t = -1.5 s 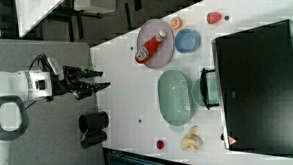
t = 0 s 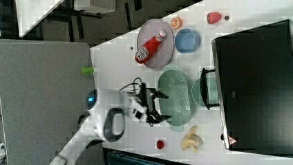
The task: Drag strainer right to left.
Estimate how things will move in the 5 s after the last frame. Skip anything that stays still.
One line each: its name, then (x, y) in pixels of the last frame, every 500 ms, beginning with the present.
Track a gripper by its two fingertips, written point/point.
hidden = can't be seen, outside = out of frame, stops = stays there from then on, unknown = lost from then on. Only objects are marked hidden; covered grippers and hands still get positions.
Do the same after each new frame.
green oval strainer: (175, 98) (175, 98) (173, 98) (168, 97) (158, 100) (148, 103) (137, 106) (131, 104) (127, 101) (125, 103) (123, 104)
black robot gripper: (169, 97)/(172, 117) (176, 94)/(178, 113) (174, 92)/(175, 110) (164, 91)/(166, 109) (155, 93)/(157, 110) (146, 94)/(149, 113) (137, 96)/(140, 115) (130, 95)/(132, 112) (125, 94)/(126, 109) (121, 94)/(123, 110) (118, 95)/(120, 110)

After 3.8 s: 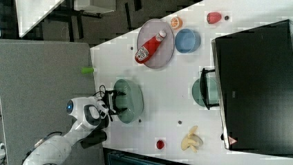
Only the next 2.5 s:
green oval strainer: (128, 101) (126, 102) (123, 104) stops
black robot gripper: (126, 94)/(127, 109) (123, 94)/(124, 109) (119, 95)/(121, 110) (116, 94)/(119, 110) (116, 86)/(125, 107) (116, 81)/(128, 106)

